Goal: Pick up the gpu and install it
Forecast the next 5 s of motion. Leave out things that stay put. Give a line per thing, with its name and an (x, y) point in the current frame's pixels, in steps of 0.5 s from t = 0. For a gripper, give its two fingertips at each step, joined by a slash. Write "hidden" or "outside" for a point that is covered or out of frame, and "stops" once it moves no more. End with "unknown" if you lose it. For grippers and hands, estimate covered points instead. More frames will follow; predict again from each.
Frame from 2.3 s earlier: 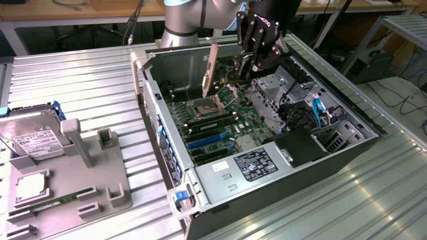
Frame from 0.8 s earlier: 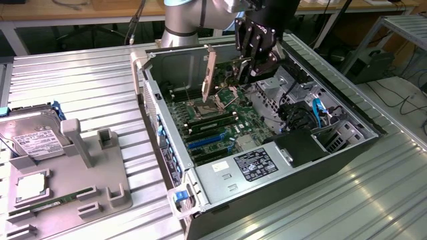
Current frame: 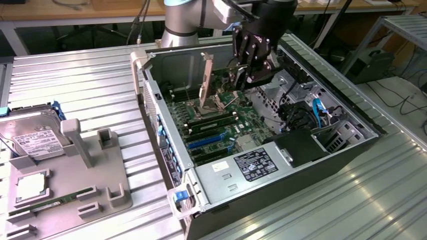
graphics card: (236, 79) (234, 82) (233, 85) (230, 88) (226, 90) (224, 93) (220, 97) (217, 101) (216, 104) (214, 108) (213, 112)
gripper: (241, 81)/(245, 87) (239, 84)/(243, 90) (237, 86)/(241, 92) (235, 89)/(239, 95) (231, 92)/(235, 98) (229, 95)/(233, 101) (225, 99)/(229, 105) (223, 102)/(227, 108) (221, 105)/(225, 111) (221, 109)/(225, 116) (219, 113)/(223, 119)

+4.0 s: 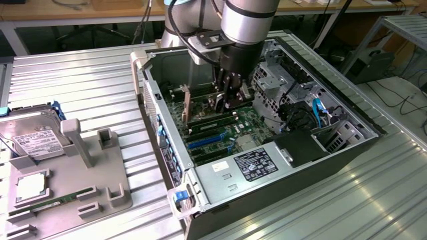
graphics card: (216, 104) (214, 108) (213, 112) (212, 116) (212, 118) (211, 121) (210, 122) stops
gripper: (221, 105)/(225, 111) (221, 109)/(225, 116) (219, 113)/(223, 119) (217, 116)/(221, 123) (216, 120)/(220, 126) (215, 123)/(219, 129) (215, 125)/(218, 131) (214, 126)/(218, 132) (214, 127)/(217, 133) stops

